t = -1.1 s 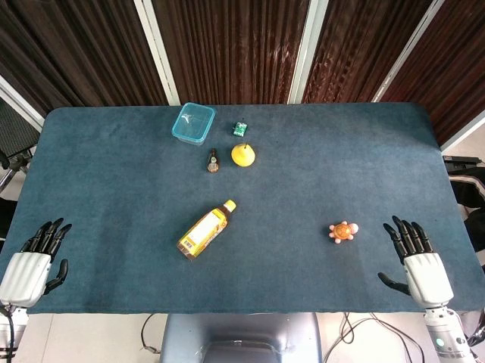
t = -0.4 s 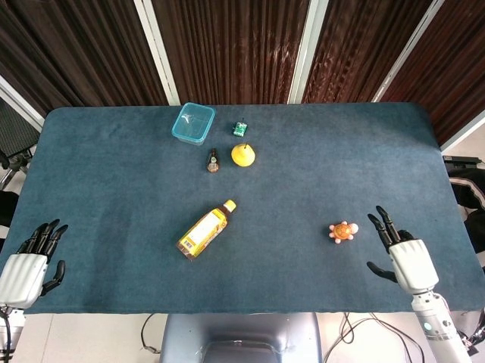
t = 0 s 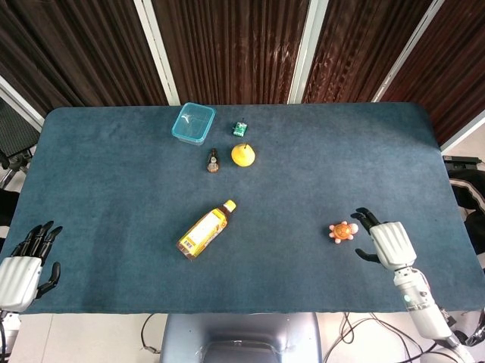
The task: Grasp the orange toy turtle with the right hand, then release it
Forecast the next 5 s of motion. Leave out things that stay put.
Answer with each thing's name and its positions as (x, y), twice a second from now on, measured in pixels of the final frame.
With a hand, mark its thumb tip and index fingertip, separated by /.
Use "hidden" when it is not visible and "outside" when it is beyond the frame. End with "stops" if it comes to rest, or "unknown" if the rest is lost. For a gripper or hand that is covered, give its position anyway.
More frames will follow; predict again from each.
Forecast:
orange toy turtle: (343, 231) (343, 231) (343, 231) (345, 230) (346, 229) (348, 234) stops
left hand: (58, 262)/(62, 227) (55, 262)/(58, 225) (53, 260)/(55, 224) stops
right hand: (355, 250)/(351, 216) (349, 243)/(346, 220) (345, 241)/(344, 222) (348, 235)/(346, 224) (349, 234)/(348, 223) (349, 249)/(344, 204) (349, 244)/(346, 215) (345, 244)/(346, 227) (346, 241)/(349, 229) (346, 246)/(349, 228) (357, 259)/(354, 212)

